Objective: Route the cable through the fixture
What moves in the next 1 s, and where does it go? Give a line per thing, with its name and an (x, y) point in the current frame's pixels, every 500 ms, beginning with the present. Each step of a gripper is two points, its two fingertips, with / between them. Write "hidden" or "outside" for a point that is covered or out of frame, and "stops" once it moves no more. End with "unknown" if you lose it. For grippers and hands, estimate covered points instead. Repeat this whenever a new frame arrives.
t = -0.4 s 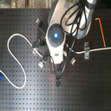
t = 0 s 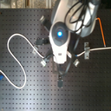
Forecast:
robot's right gripper: (58, 44)/(58, 43) (62, 44)/(62, 43) (58, 45)/(58, 44)

